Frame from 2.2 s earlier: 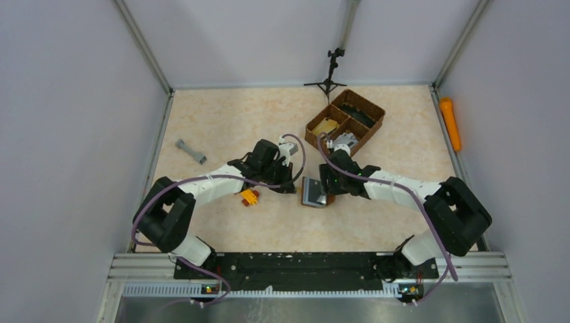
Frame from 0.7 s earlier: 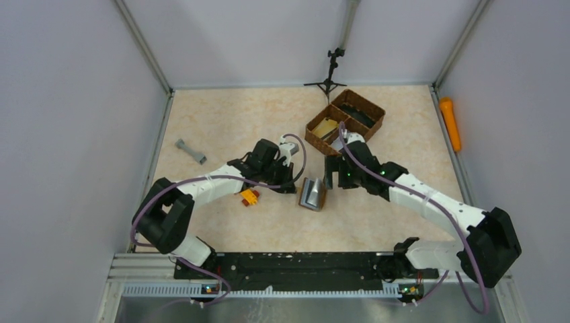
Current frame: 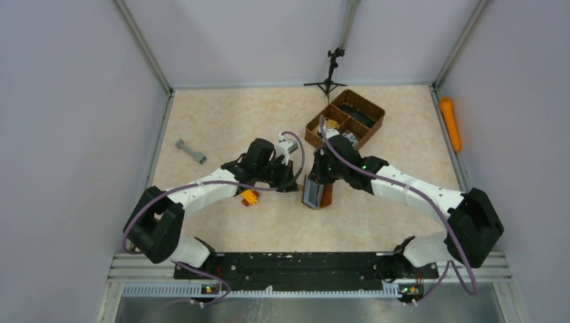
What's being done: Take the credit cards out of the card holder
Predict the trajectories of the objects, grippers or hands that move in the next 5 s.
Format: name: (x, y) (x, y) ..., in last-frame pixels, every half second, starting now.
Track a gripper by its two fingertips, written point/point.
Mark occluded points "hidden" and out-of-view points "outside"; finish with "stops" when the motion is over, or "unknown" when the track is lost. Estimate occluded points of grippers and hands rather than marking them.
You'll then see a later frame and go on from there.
robot's left gripper: (298, 188)/(298, 188) (298, 188)/(298, 188) (295, 190)/(295, 190) (293, 189)/(304, 193) (302, 190)/(313, 193) (306, 192)/(312, 193) (313, 192)/(313, 192) (309, 191)/(309, 191) (306, 187)/(306, 187) (306, 185)/(306, 185) (306, 182)/(306, 182)
robot's right gripper: (309, 177)/(309, 177) (319, 193)/(319, 193) (329, 200)/(329, 200) (329, 200)/(329, 200) (328, 200)/(328, 200) (325, 201)/(325, 201) (325, 201)/(325, 201) (325, 191)/(330, 191) (318, 190)/(328, 191) (315, 187)/(323, 188) (319, 184)/(321, 184)

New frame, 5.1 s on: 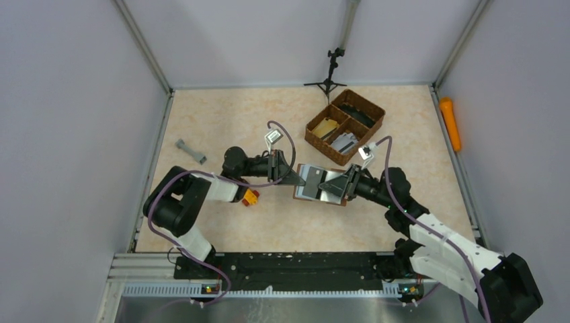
brown card holder: (321, 185) (320, 183) (315, 179) (303, 178) (294, 177) (292, 175) (291, 175) (292, 175) (292, 174) (292, 173) (282, 168)
black credit card: (313, 183) (318, 183) (328, 177) (340, 160) (351, 139) (356, 115) (356, 109) (354, 112) (355, 113) (356, 113) hidden
robot's left gripper: (305, 182)/(305, 182) (305, 181)/(305, 181) (298, 177)/(298, 177) (289, 177)/(289, 177) (282, 178)/(282, 178) (280, 177)/(280, 177) (280, 176)/(280, 176) (280, 176)/(280, 176) (280, 176)/(280, 176) (280, 175)/(280, 175) (270, 171)/(270, 171)
robot's right gripper: (319, 184)/(321, 184) (323, 184)/(323, 184) (332, 182)/(332, 182) (345, 162)/(345, 162) (360, 134)/(360, 134) (359, 118)/(359, 118) (362, 113)/(362, 113) (365, 110)/(365, 110) (360, 96)/(359, 106) (342, 107)/(355, 115) (327, 124)/(342, 132)

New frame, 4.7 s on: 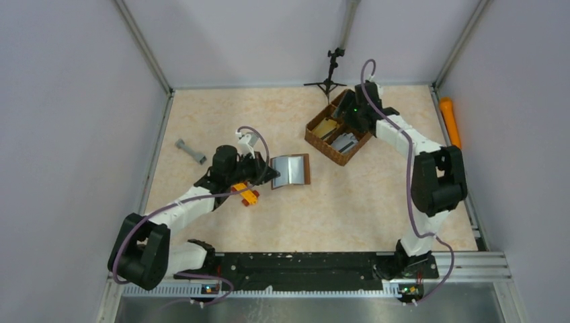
brown card holder: (290, 170) (277, 167) (269, 166) (270, 170) (270, 183) (269, 189) (270, 191) (276, 198) (282, 200) (293, 196) (307, 197)
wicker divided basket: (346, 126) (346, 126) (342, 139) (335, 163) (327, 163) (325, 158) (320, 155) (299, 144) (280, 139) stops
black credit card: hidden hidden (338, 119) (327, 145) (316, 146) (312, 142) (308, 139) (288, 128) (270, 124) stops
robot's left gripper: (278, 173)/(278, 173) (265, 171)/(265, 171) (257, 170)/(257, 170) (260, 173)/(260, 173) (260, 189)/(260, 189) (258, 191)/(258, 191) (257, 192)/(257, 192) (264, 199)/(264, 199) (269, 201)/(269, 201) (281, 198)/(281, 198) (297, 195)/(297, 195)
robot's right gripper: (333, 116)/(348, 125) (330, 128)/(341, 133) (346, 152)/(346, 152) (340, 180)/(340, 180) (330, 163)/(330, 163) (314, 149)/(326, 147) (318, 152)/(318, 152) (291, 138)/(291, 138) (269, 134)/(282, 132) (292, 148)/(307, 145) (303, 199)/(317, 194)

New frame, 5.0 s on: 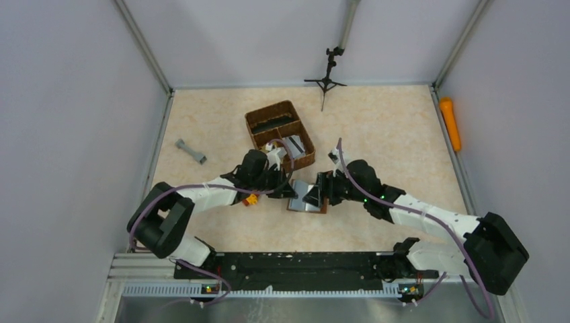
brown card holder: (307, 197) (315, 195) (318, 200) (320, 202) stops
robot's left gripper: (297, 195)/(297, 195) (305, 192)/(307, 192) (304, 198)/(309, 198) (308, 198)/(308, 198) (307, 197)/(308, 197) (307, 198)/(308, 198) (309, 198)/(309, 198) (309, 197)/(309, 197) (309, 196)/(309, 196) (306, 200)/(306, 200) (305, 200)/(305, 200)
robot's right gripper: (303, 199)/(317, 194) (304, 200)/(319, 196) (308, 201)/(322, 199) (309, 202)/(319, 201) (315, 202)/(317, 202) (321, 199)/(330, 199) (306, 205)/(323, 201) (315, 205)/(317, 204) (323, 203)/(323, 203) (335, 202)/(338, 202) (327, 196)/(340, 195)

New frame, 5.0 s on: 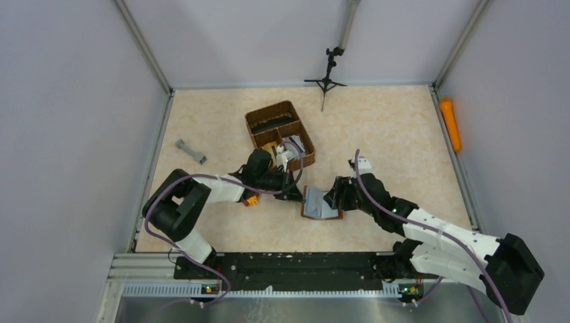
brown card holder: (322, 203) (321, 203) (320, 204) (319, 205) (319, 203) (322, 199) (324, 198) (324, 200) (324, 200) (327, 195) (326, 192)
silver credit card: (314, 203) (314, 203) (312, 203) (311, 203) (312, 201) (316, 198) (317, 197) (317, 197) (317, 198) (320, 195) (322, 192)
robot's right gripper: (325, 197)/(337, 195) (325, 206)/(325, 206) (318, 205)/(318, 205) (321, 203)/(322, 203) (321, 203)/(325, 203) (319, 198)/(322, 198) (323, 198)/(323, 198) (322, 200)/(323, 200) (323, 200)/(323, 200) (327, 197)/(327, 197) (329, 194)/(329, 194)

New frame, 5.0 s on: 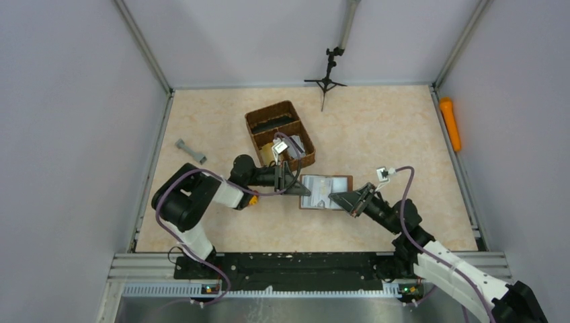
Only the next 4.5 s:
brown card holder: (326, 192) (325, 192) (323, 191) (320, 191) (319, 191) (321, 189) (316, 187) (309, 193) (301, 201) (294, 210)
silver credit card: (322, 192) (325, 192) (328, 191) (327, 192) (328, 192) (327, 185) (330, 169) (321, 158) (307, 150) (293, 142)
robot's left gripper: (310, 191)/(310, 191) (309, 191)/(309, 191) (308, 191)/(308, 191) (308, 190)/(308, 190) (308, 190)/(308, 190) (308, 190)/(308, 190) (301, 186)/(302, 186) (295, 192)/(296, 192) (289, 201)/(290, 201) (282, 210)/(283, 210)
robot's right gripper: (330, 194)/(330, 194) (332, 193)/(332, 193) (334, 193)/(334, 193) (326, 195)/(332, 197) (325, 194)/(328, 195) (329, 190)/(329, 190) (336, 176)/(336, 176) (317, 152)/(317, 152) (302, 138)/(302, 138) (297, 143)/(297, 143)

